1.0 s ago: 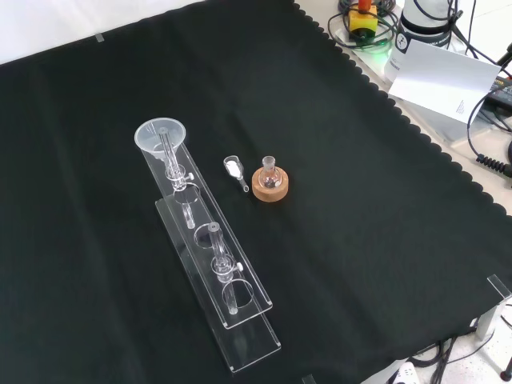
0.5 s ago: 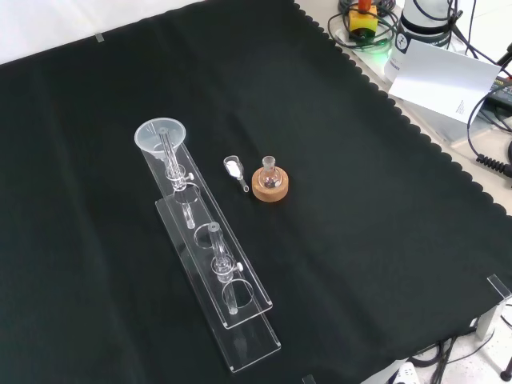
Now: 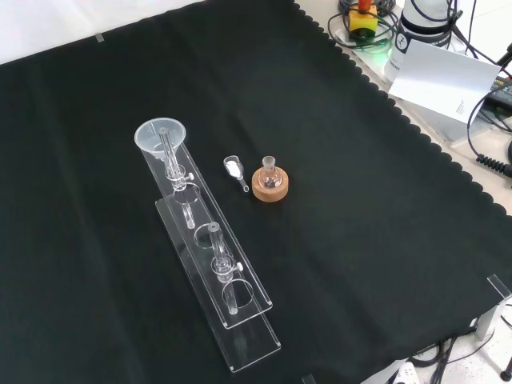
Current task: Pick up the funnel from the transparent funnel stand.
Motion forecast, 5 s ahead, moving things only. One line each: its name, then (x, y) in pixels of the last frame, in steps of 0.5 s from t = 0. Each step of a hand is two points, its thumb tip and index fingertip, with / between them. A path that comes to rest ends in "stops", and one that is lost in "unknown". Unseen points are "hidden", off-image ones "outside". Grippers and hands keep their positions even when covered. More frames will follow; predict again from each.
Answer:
five-fingered robot hand: outside outside outside (199, 47)/(127, 30) (188, 83)/(106, 75) (196, 98)/(114, 95) (204, 113)/(123, 115) (207, 124)/(126, 130) (203, 130)/(122, 136) (199, 133)/(120, 141) (198, 137)/(119, 144)

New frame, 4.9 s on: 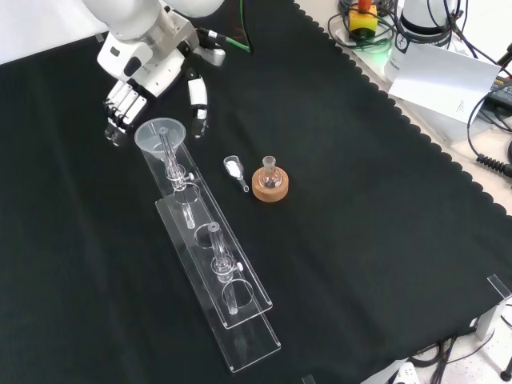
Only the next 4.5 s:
translucent plastic funnel: (161, 142) (161, 142) (161, 142) (161, 142) (161, 141) (160, 134) (159, 122) (164, 101) (178, 79) (192, 58)
five-fingered robot hand: (198, 136)/(118, 143) (198, 142)/(119, 149) (197, 145)/(120, 154) (194, 146)/(122, 157) (194, 148)/(129, 161) (192, 141)/(127, 153) (189, 130)/(124, 139) (192, 111)/(127, 116) (206, 92)/(139, 93) (219, 72)/(152, 69)

